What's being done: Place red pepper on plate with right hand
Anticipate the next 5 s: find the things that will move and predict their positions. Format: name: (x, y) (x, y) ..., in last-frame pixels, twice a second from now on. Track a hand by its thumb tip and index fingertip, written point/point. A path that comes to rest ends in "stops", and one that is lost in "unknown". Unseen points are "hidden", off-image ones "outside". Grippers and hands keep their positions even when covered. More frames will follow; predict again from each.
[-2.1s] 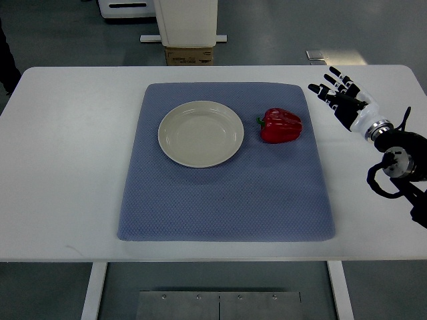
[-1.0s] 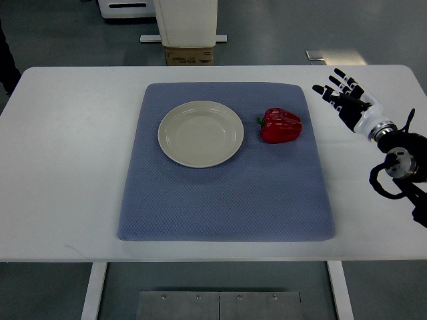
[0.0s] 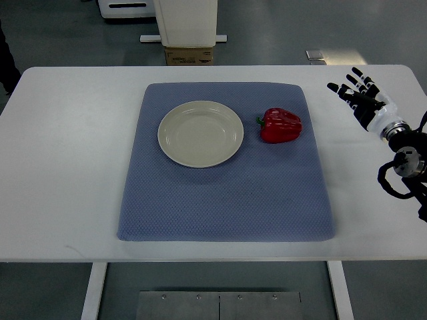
red bell pepper: (280, 125) (280, 125) (280, 125) (280, 125) (280, 125) (280, 125) (280, 125) (280, 125) (279, 119) (277, 105) (275, 90)
right robot hand: (328, 85)/(352, 68) (330, 83)/(355, 66) (330, 83)/(356, 65) (314, 83)/(339, 49) (288, 103)/(301, 52) (270, 127)/(270, 71) (257, 140)/(252, 84) (264, 145)/(257, 90) (268, 141)/(261, 90) (264, 125)/(259, 81) (261, 109)/(257, 71)

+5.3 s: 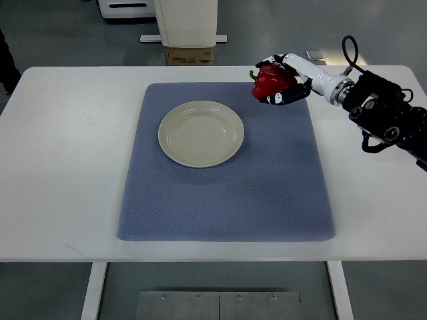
red bell pepper: (274, 81) (235, 80) (210, 89) (209, 119) (216, 129) (219, 131) stops
right robot hand: (260, 100)/(256, 65) (221, 100)/(215, 64) (198, 109)/(189, 72) (198, 138)/(188, 103) (204, 148)/(196, 114) (209, 151)/(202, 100) (208, 137)/(203, 78) (218, 103)/(227, 45) (262, 88)/(287, 45) (287, 87)/(318, 59) (294, 86)/(327, 63)

